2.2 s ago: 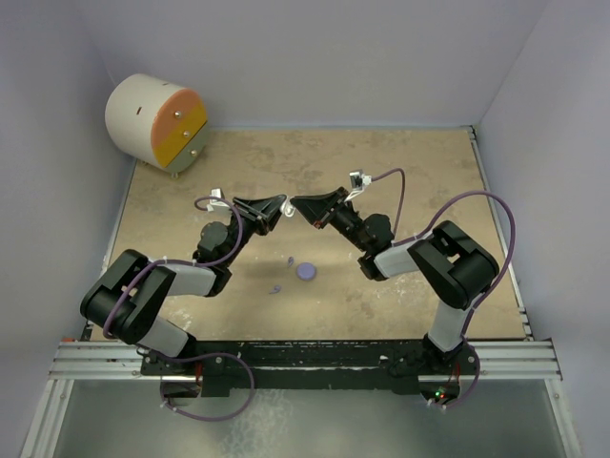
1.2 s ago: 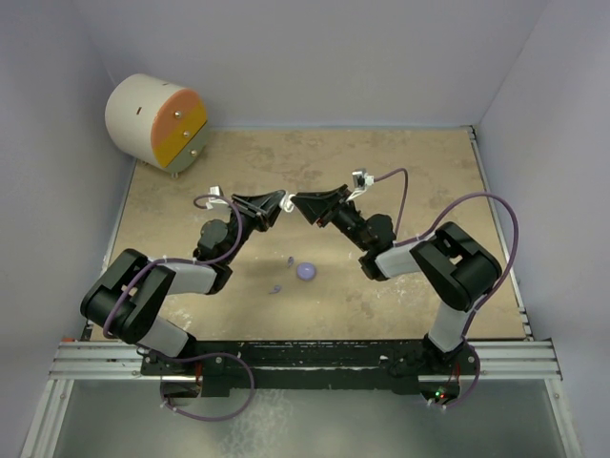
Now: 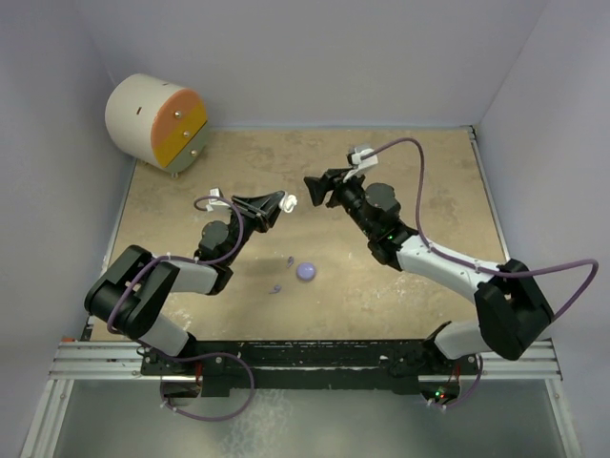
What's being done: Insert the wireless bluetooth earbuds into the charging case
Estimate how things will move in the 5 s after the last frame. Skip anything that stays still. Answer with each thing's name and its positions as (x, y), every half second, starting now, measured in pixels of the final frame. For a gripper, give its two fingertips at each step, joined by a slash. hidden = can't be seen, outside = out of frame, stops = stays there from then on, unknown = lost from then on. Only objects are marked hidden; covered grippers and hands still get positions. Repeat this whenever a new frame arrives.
white charging case: (289, 203) (288, 203) (288, 203) (288, 203) (287, 203) (285, 203) (284, 203) (285, 204) (284, 201) (288, 194) (298, 187)
robot's left gripper: (284, 196)/(283, 193) (283, 196)/(282, 193) (283, 196)/(282, 193) (283, 196)/(282, 192) (284, 197)/(283, 193) (283, 197)/(282, 193) (281, 198)/(281, 194) (282, 198)/(281, 194) (282, 198)/(281, 194) (279, 183)/(276, 179) (293, 182)/(291, 178)
robot's right gripper: (305, 177)/(326, 170) (295, 203)/(320, 195) (298, 206)/(323, 198) (295, 209)/(320, 201) (295, 210)/(320, 202) (293, 210)/(318, 202) (291, 209)/(317, 201) (293, 202)/(319, 194) (295, 200)/(324, 192) (307, 205)/(338, 196) (305, 200)/(336, 190)

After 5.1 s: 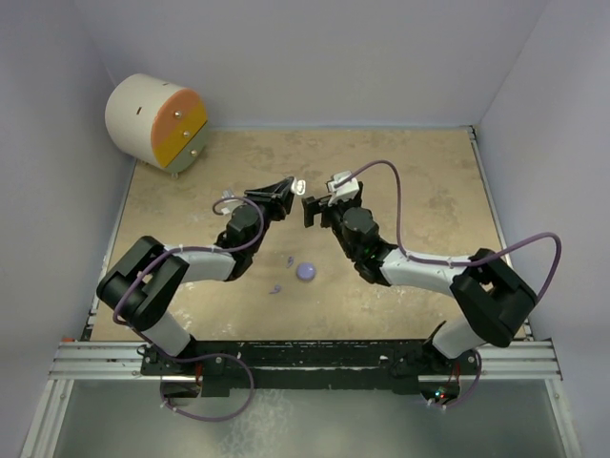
white charging case: (299, 186) (303, 185) (302, 189) (297, 197) (291, 206) (285, 214) (278, 212) (274, 210) stops
robot's left gripper: (294, 183)/(292, 179) (299, 180)/(298, 175) (300, 189)/(298, 184) (292, 192)/(291, 187) (285, 208)/(286, 204) (279, 209)/(282, 205) (272, 204)/(276, 200) (253, 207)/(266, 195) (229, 206)/(240, 193) (230, 222)/(241, 209) (233, 225)/(244, 213)
robot's right gripper: (303, 199)/(335, 188) (297, 198)/(328, 187) (302, 196)/(334, 187) (309, 196)/(341, 190) (326, 181)/(359, 180) (317, 190)/(349, 184) (311, 200)/(341, 192) (296, 232)/(322, 220) (285, 276)/(313, 265) (286, 272)/(316, 265) (292, 272)/(321, 267)

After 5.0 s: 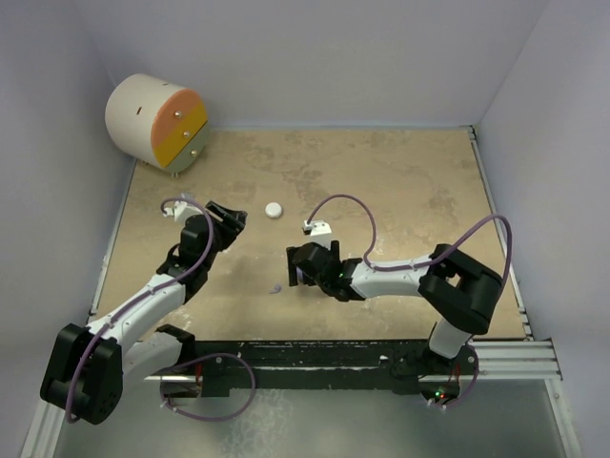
purple charging case: (306, 271) hidden hidden hidden hidden hidden hidden hidden hidden (283, 220) (284, 220)
robot's left gripper: (233, 225)/(244, 213) (234, 226)/(244, 214) (234, 226)/(244, 214) (233, 225)/(244, 213) (241, 233)/(248, 224) (244, 230)/(251, 221) (244, 230)/(251, 222) (252, 230)/(258, 222) (267, 220)/(272, 214) (274, 215)/(279, 209) (279, 216)/(282, 213)
robot's right gripper: (292, 272)/(321, 267) (292, 275)/(315, 270) (296, 273)/(313, 269) (304, 242)/(320, 239) (299, 233)/(314, 229) (289, 233)/(310, 228) (291, 234)/(309, 229) (298, 233)/(312, 226) (281, 221)/(293, 210) (277, 227)/(287, 213) (276, 228)/(286, 214)

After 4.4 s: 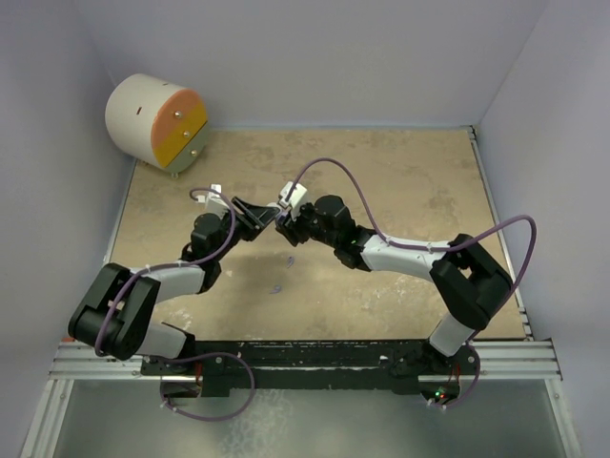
robot's right gripper: (277, 226)/(287, 213) (276, 228)/(286, 214) (278, 228)/(287, 214) (278, 228)/(287, 214) (275, 228)/(289, 209) (285, 204)/(304, 185) (291, 225)/(303, 214) (291, 223)/(296, 218) (292, 220)/(296, 219) (292, 216)/(295, 216) (292, 213)/(295, 213)

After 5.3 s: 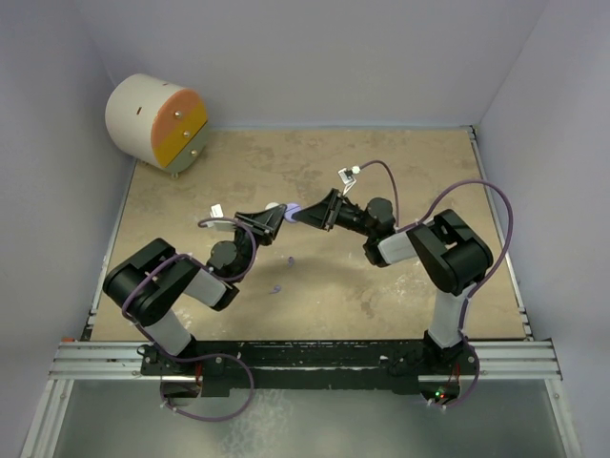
purple charging case: (292, 212) (295, 212) (299, 209) (300, 205) (302, 204) (303, 204) (303, 203) (298, 205) (295, 203) (274, 209) (252, 216)
robot's left gripper: (285, 208)/(285, 206) (288, 207)/(288, 204) (291, 208)/(291, 204) (293, 203)/(294, 199) (296, 202)/(297, 198) (298, 202)/(300, 198) (299, 200)/(300, 198) (294, 204)/(295, 201) (288, 202)/(289, 199) (275, 211)/(276, 208) (246, 216)/(245, 213)
robot's right gripper: (293, 214)/(294, 215) (296, 214)/(297, 214) (302, 213)/(302, 213) (301, 209)/(302, 208) (302, 207)/(303, 207) (303, 208)/(304, 207) (303, 208)/(304, 207) (300, 209)/(301, 208) (300, 204)/(305, 204) (314, 192)/(324, 189) (301, 205)/(326, 193)

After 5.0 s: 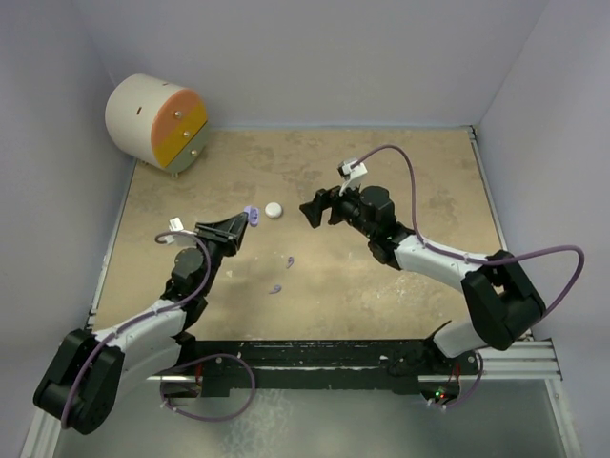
purple charging case: (252, 216) (249, 223) (248, 228) (249, 230) (250, 230) (250, 230) (250, 231) (250, 231) (254, 231) (263, 221) (271, 215)
purple earbud: (291, 261) (291, 261) (291, 261) hidden hidden hidden hidden hidden hidden (304, 195) (306, 197)
robot's left gripper: (245, 216)/(245, 213) (241, 225)/(241, 222) (241, 228)/(241, 225) (243, 229)/(243, 226) (243, 230)/(243, 227) (243, 230)/(244, 227) (243, 230)/(244, 227) (243, 230)/(243, 227) (249, 232)/(249, 228) (258, 218)/(258, 214) (264, 216)/(264, 212)
robot's right gripper: (301, 206)/(326, 194) (288, 247)/(304, 239) (283, 256)/(299, 248) (285, 258)/(297, 252) (284, 256)/(295, 251) (284, 256)/(294, 252) (286, 258)/(294, 254) (289, 258)/(293, 256) (289, 248)/(292, 247) (295, 198)/(299, 197) (306, 193)/(310, 190)

